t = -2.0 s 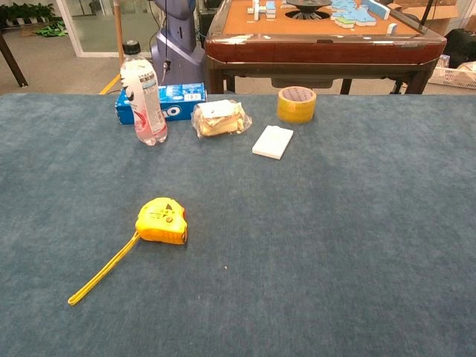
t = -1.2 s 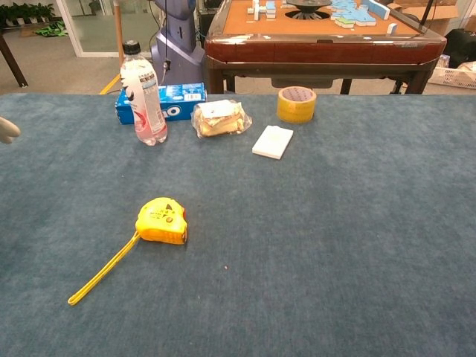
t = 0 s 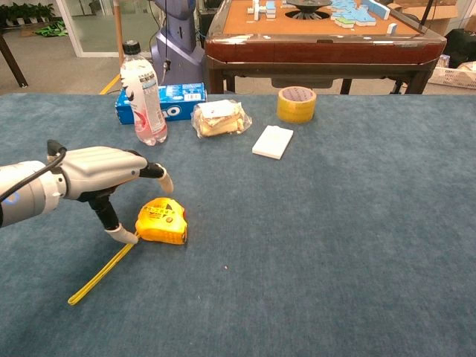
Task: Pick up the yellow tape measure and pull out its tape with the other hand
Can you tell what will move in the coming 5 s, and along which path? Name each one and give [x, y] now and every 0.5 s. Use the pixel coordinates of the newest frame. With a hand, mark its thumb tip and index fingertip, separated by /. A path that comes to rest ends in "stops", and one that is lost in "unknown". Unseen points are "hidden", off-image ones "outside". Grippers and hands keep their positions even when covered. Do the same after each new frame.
yellow tape measure: [161, 222] [161, 222] [160, 223] [165, 214] [152, 161] [165, 113] [185, 103] [192, 103] [197, 99] [195, 97] [191, 98]
left robot hand: [137, 240]/[170, 191] [148, 241]/[175, 197] [150, 241]/[170, 203] [158, 232]/[170, 195] [145, 179]/[151, 142] [161, 134]/[160, 96] [182, 124]/[178, 85] [190, 124]/[184, 85] [195, 119]/[189, 81] [194, 118]/[187, 80] [189, 119]/[182, 82]
right robot hand: outside outside outside outside outside [358, 104]/[335, 16] [265, 99]/[252, 16] [236, 104]/[229, 24] [219, 106]/[214, 28] [211, 105]/[209, 29] [218, 90]/[214, 24]

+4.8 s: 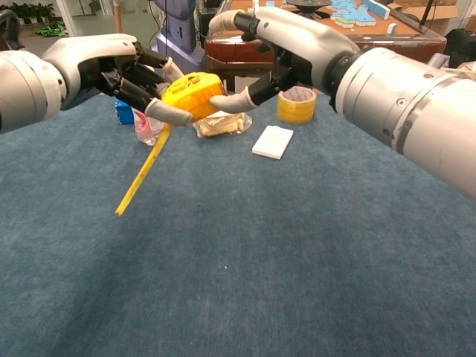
yellow tape measure: [193, 97] [187, 100] [183, 101] [182, 101] [182, 103] [180, 104] [181, 103] [178, 109] [174, 118] [155, 153] [139, 163]
left robot hand: [192, 118]/[184, 82] [186, 120]/[179, 83] [181, 120]/[175, 84] [180, 121]/[173, 85] [181, 122]/[173, 86] [178, 124]/[172, 88] [180, 124]/[173, 88] [178, 130]/[171, 94] [174, 138]/[168, 103] [151, 172]/[159, 135] [133, 181]/[146, 145]
right robot hand: [210, 100]/[210, 28] [229, 74]/[221, 18] [239, 58]/[231, 32] [243, 52]/[238, 51] [242, 51]/[239, 54] [241, 54]/[239, 52] [241, 45]/[237, 52] [250, 35]/[245, 49] [263, 25]/[255, 44] [293, 5]/[282, 22] [331, 0]/[319, 4]

